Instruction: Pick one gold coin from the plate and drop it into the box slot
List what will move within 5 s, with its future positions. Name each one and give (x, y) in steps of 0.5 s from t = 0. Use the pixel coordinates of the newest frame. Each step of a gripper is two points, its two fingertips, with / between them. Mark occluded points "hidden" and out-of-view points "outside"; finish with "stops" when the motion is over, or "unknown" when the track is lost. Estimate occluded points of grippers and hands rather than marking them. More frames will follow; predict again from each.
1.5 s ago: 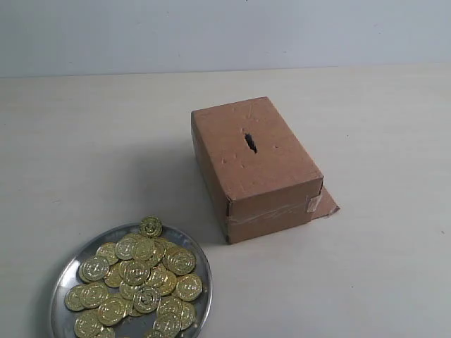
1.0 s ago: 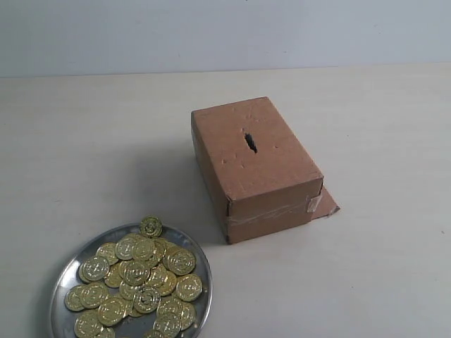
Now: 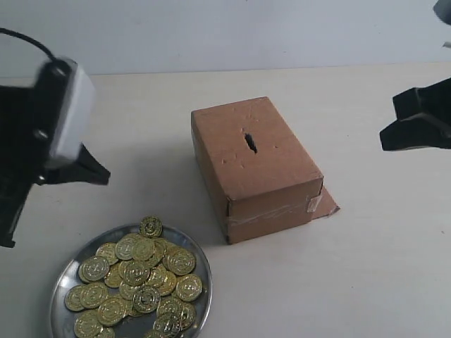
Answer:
robot's left gripper: (105, 178)/(105, 178) (135, 230)/(134, 230) (152, 257)/(104, 277) (160, 244)/(118, 257) (163, 258)/(120, 270) (162, 263)/(120, 275) (159, 264)/(123, 274) (158, 264)/(125, 274) (157, 265)/(126, 273) (158, 253)/(128, 265) (144, 183)/(126, 213)
robot's right gripper: (381, 144)/(381, 144) (364, 154)/(364, 154) (363, 155)/(363, 155) (363, 156)/(363, 156) (363, 155)/(363, 155) (363, 155)/(363, 155) (363, 155)/(363, 155) (363, 155)/(363, 155) (363, 155)/(363, 155) (358, 152)/(359, 152) (307, 140)/(307, 140)

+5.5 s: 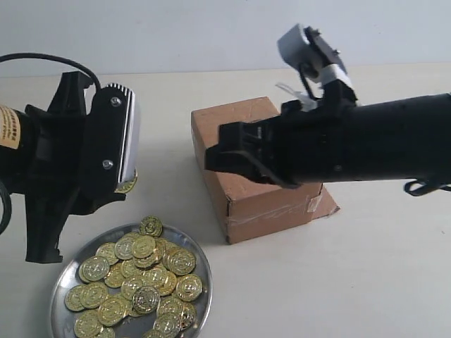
gold coin: (125, 180) (122, 170) (144, 157) (183, 143) (222, 128) hidden hidden hidden hidden hidden hidden
robot's left gripper: (126, 159)/(121, 197) (118, 141)/(117, 182) (131, 140)/(133, 181) (138, 137)/(140, 178) (123, 108)/(128, 185) (99, 118)/(103, 145) (98, 120)/(102, 146) (52, 91)/(52, 91) outside (26, 222)/(26, 222) (33, 246)/(34, 246)
robot's right gripper: (204, 160)/(206, 161) (115, 154)/(158, 164) (116, 153)/(154, 162) (131, 158)/(133, 159) (183, 129)/(184, 129) (250, 139)/(250, 139) (251, 140)/(257, 140) (294, 5)/(295, 5) outside outside outside

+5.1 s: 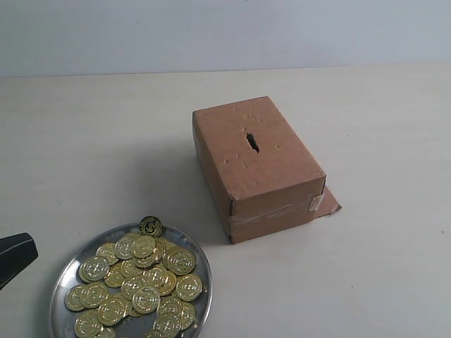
robot's left gripper: (33, 246)/(34, 246) (33, 246)/(34, 247) (34, 247)/(34, 247) (34, 247)/(34, 247) (34, 247)/(34, 247) (34, 247)/(34, 247) (33, 246)/(33, 247) outside outside outside outside

